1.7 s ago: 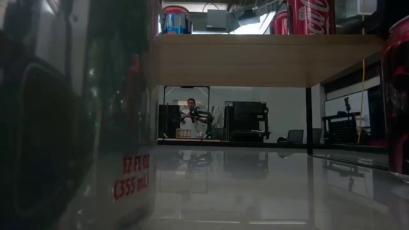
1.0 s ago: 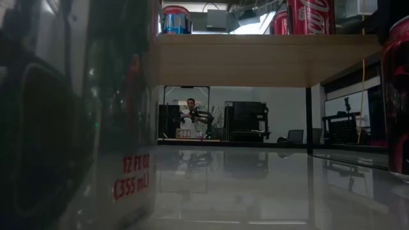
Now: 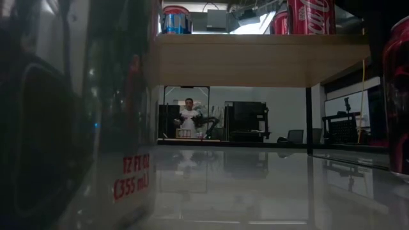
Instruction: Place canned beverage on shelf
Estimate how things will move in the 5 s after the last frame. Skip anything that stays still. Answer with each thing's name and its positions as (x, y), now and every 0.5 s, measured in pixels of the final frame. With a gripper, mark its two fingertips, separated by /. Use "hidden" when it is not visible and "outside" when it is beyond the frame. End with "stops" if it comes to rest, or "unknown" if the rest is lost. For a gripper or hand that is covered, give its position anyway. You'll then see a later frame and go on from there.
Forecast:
red Coke Zero can with black lettering: (401, 97) hidden hidden hidden (330, 6) hidden (355, 8) (345, 10) (334, 11) (336, 11) (338, 11)
red Coca-Cola can with white lettering: (311, 15) (312, 15) (312, 15) (313, 15) (313, 15) (313, 15) (313, 15) (309, 17) (304, 18) stops

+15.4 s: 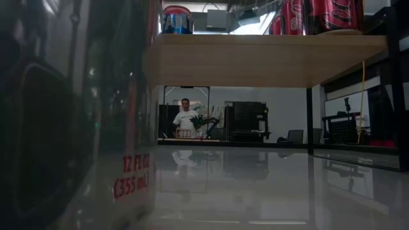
silver Diet Coke can: (72, 105) (72, 105) (72, 105) (72, 105) (72, 105) (70, 105) (69, 105) (68, 105) (67, 104) (75, 74) hidden

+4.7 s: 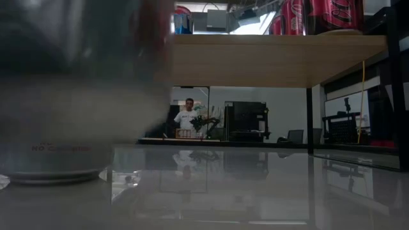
silver Diet Coke can: (80, 54) hidden hidden (255, 10) (250, 19) (245, 27) (249, 29) (251, 32) stops
left gripper: outside outside outside outside outside (249, 15)/(226, 26) (252, 15)/(228, 26) (255, 21)/(229, 30) (257, 22)/(231, 31) (258, 22)/(231, 31) outside

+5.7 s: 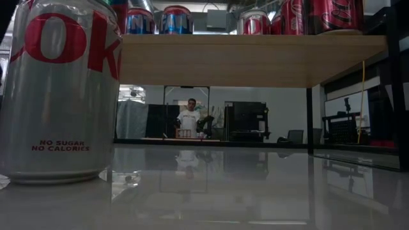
silver Diet Coke can: (61, 89) (61, 89) (61, 89) (64, 90) (76, 90) (182, 31) (251, 5) (257, 6) (244, 9) (236, 10) (229, 11)
left gripper: outside outside outside (49, 37)/(72, 54) (62, 38)/(82, 56) outside outside (246, 0)/(231, 10) outside outside outside

